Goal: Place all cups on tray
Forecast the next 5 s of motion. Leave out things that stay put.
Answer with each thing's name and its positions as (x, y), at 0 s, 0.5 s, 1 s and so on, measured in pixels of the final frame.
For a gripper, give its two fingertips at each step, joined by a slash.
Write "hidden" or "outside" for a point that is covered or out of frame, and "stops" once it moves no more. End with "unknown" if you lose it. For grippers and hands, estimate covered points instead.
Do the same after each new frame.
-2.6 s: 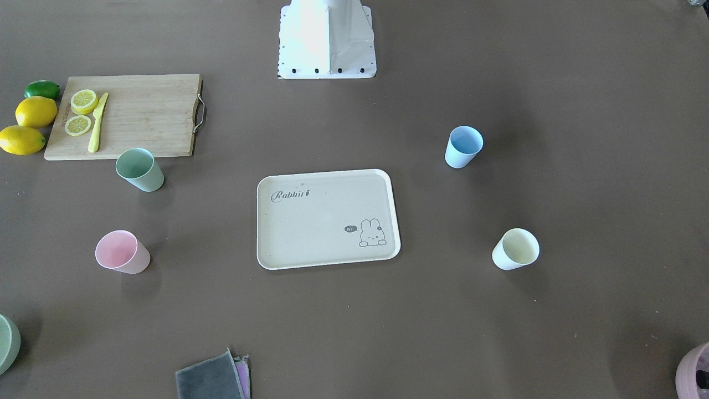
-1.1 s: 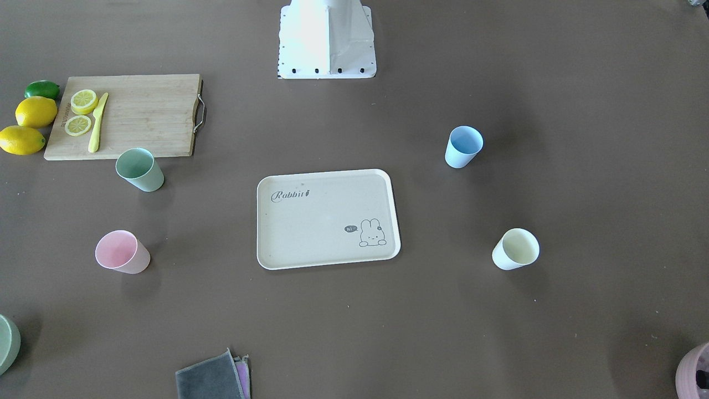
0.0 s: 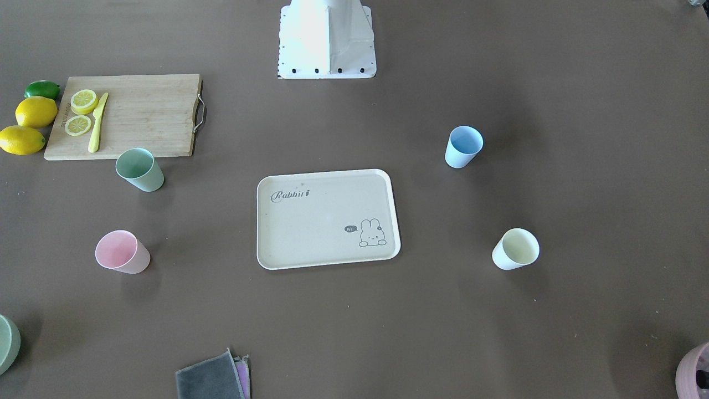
robot's left gripper: outside outside outside outside outside outside outside/(704, 171) (705, 181)/(662, 174) (674, 180)/(632, 176) (670, 180)/(628, 175) (666, 179)/(624, 174)
robot's right gripper: outside outside outside outside outside outside outside (16, 162)/outside (112, 167)/(68, 172) (169, 161)/(128, 164) (151, 158)/(109, 162)

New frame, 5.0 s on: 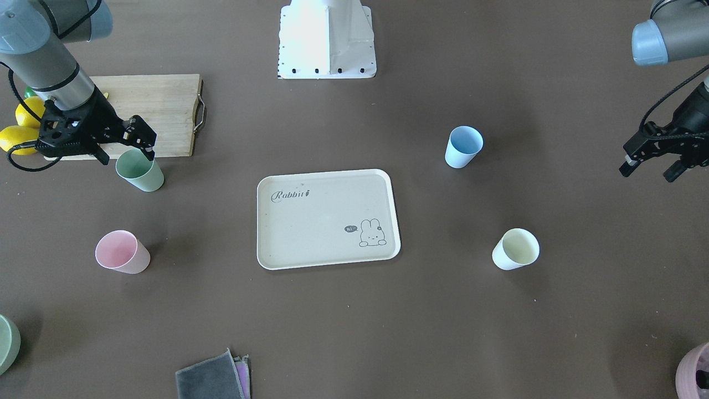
green cup: (140, 170) (140, 170) (143, 169) (154, 168) (170, 171) (198, 184) (226, 196) (252, 207) (265, 210) (281, 203) (282, 202)
robot's left gripper: (666, 179)/(625, 174) (655, 178)/(614, 172) (650, 176)/(609, 171) (650, 177)/(609, 171) (648, 179)/(607, 173) (583, 177)/(544, 171) (528, 163)/(491, 155) (509, 154)/(474, 145) (498, 147)/(465, 139) (493, 148)/(465, 141) (479, 148)/(473, 146)
robot's right gripper: (152, 158)/(110, 162) (141, 166)/(99, 168) (137, 172)/(102, 173) (133, 174)/(131, 174) (150, 168)/(149, 169) (180, 173)/(179, 173) (207, 193)/(205, 193) (233, 209)/(232, 209) (248, 212)/(247, 213) (264, 206)/(263, 206) (271, 201)/(270, 201)

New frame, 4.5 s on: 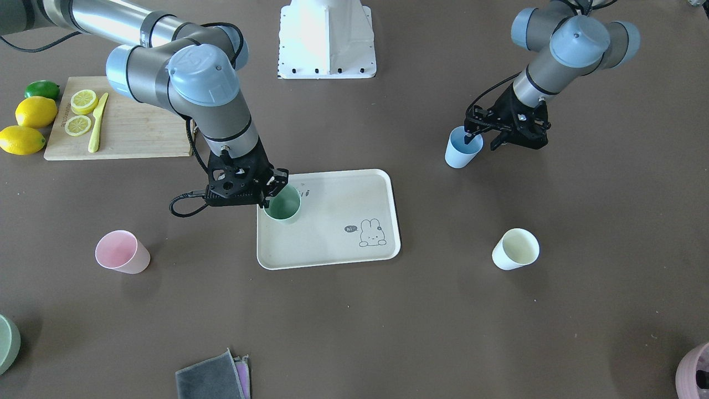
blue cup: (463, 146) (451, 149) (438, 151) (423, 156) (396, 173) (372, 187) (361, 183) stops
robot's left gripper: (492, 148)/(465, 141) (478, 148)/(473, 146) (472, 145)/(471, 145) (437, 153)/(436, 153) (401, 174)/(399, 174) (388, 185)/(387, 185) (379, 180)/(377, 180) (386, 178)/(367, 176) (396, 172)/(358, 166) (404, 169)/(365, 164) (425, 170)/(387, 166)
robot's right gripper: (265, 205)/(264, 205) (271, 201)/(270, 201) (285, 198)/(259, 200) (286, 199)/(242, 201) (242, 219)/(194, 221) (164, 256)/(111, 256) (117, 275)/(62, 275) (104, 281)/(52, 281) (97, 275)/(49, 277) (109, 252)/(64, 254) (122, 249)/(79, 251)

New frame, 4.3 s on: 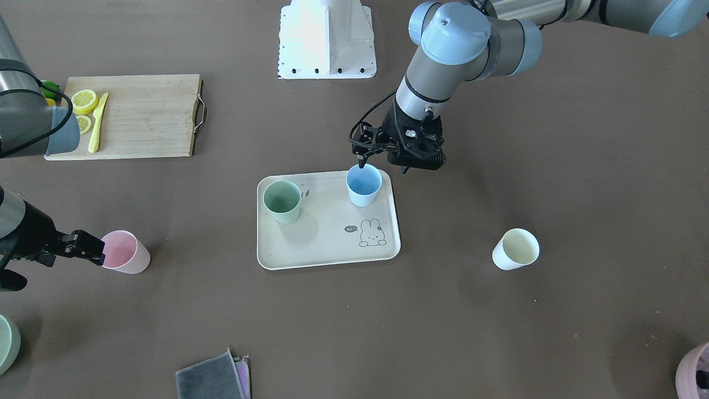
pink cup: (122, 252) (124, 251) (126, 251) (128, 251) (145, 251) (170, 249) (199, 245) (227, 241) (261, 232) (273, 230) (277, 231)
cream cup: (515, 248) (515, 248) (515, 248) (515, 248) (515, 248) (515, 248) (515, 248) (515, 248) (515, 248) (504, 251) (488, 256)
robot's left gripper: (400, 171)/(362, 166) (412, 166)/(373, 162) (450, 179)/(410, 174) (505, 193)/(459, 186) (552, 213)/(506, 202) (571, 245)/(527, 235) (577, 261)/(533, 253) (570, 263)/(527, 256) (554, 260)/(517, 254) (535, 263)/(525, 261) (520, 264)/(518, 263)
robot's right gripper: (101, 261)/(55, 263) (118, 249)/(74, 251) (122, 250)/(94, 252) (116, 254)/(115, 254) (129, 256)/(128, 257) (161, 257)/(160, 257) (191, 253)/(189, 253) (224, 242)/(222, 243) (253, 234)/(251, 235) (260, 234)/(259, 234) (267, 232)/(265, 232)

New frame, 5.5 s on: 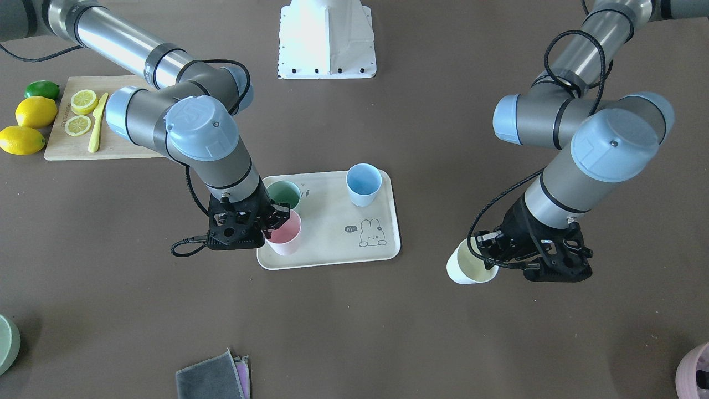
cream cup: (472, 260) (446, 248) (419, 236) (396, 228) (373, 221) (360, 217) stops
robot's left gripper: (488, 265)/(486, 265) (456, 249)/(454, 249) (432, 237)/(430, 237) (396, 223)/(394, 223) (376, 217)/(375, 217) (376, 219)/(373, 219) (394, 224)/(369, 225) (448, 243)/(402, 243) (534, 236)/(486, 229) (614, 211)/(565, 206) (676, 199)/(626, 195)
robot's right gripper: (268, 235)/(266, 235) (266, 239)/(264, 239) (277, 240)/(257, 241) (266, 250)/(220, 251) (235, 260)/(186, 259) (222, 258)/(173, 257) (209, 256)/(159, 256) (163, 244)/(114, 245) (91, 213)/(43, 214) (53, 217)/(2, 216) outside

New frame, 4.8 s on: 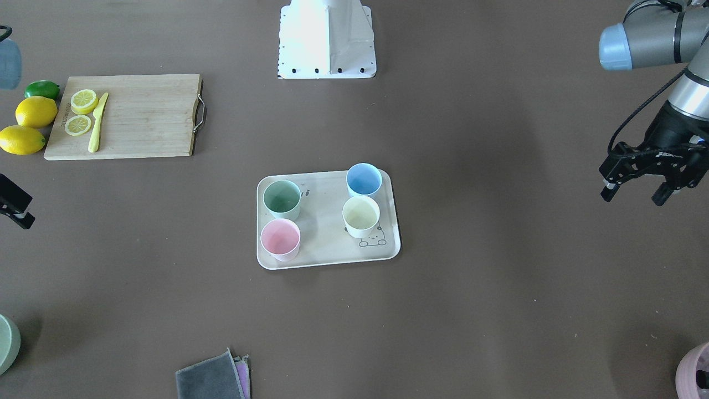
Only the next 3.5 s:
robot's left gripper: (652, 204)/(604, 200) outside/(665, 174) outside/(695, 157) outside outside stops
robot's right gripper: (30, 225)/outside outside outside outside outside outside stops

